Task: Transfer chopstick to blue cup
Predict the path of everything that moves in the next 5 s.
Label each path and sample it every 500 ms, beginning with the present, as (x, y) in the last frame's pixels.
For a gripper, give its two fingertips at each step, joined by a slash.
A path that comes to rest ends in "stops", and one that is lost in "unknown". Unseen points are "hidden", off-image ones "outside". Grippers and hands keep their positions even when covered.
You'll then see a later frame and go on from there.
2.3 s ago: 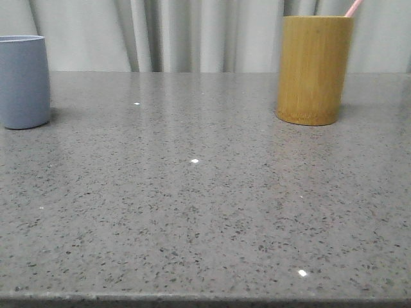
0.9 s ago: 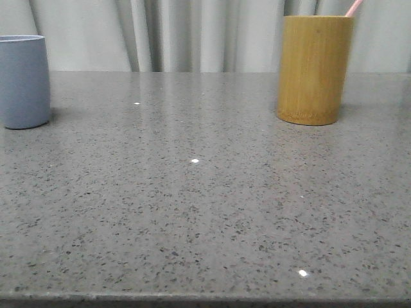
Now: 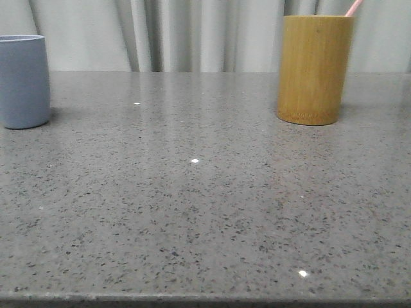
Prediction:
blue cup: (19, 82) (19, 82) (19, 82) (19, 82) (25, 68) (124, 38) (162, 56) (175, 80) (177, 80) (180, 81) (180, 81)
black gripper: outside outside outside (0, 65)/(5, 62) (0, 52)/(1, 49) (90, 21)/(96, 18) (128, 39)/(136, 37) (144, 64)/(153, 62) (142, 65)/(163, 62) (132, 62)/(186, 59) outside

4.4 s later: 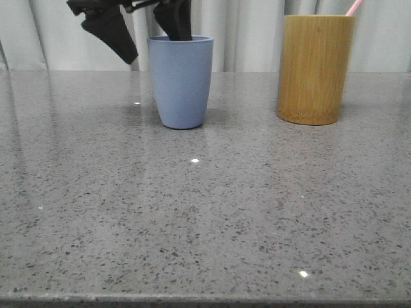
pink chopstick: (336, 37) (336, 37) (336, 37) (336, 37) (336, 37) (336, 37) (336, 37) (335, 37) (345, 22) hidden hidden
bamboo holder: (314, 70) (314, 70) (314, 70) (314, 70) (314, 70) (314, 70) (314, 70) (314, 70) (323, 69) (329, 68) (329, 68)

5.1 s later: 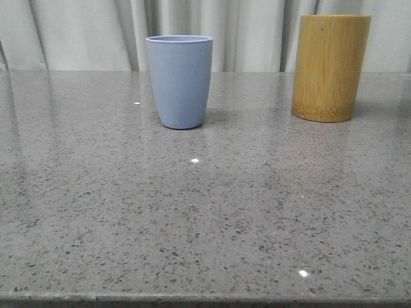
pink chopstick: hidden (190, 8) (198, 34) (198, 40) stops

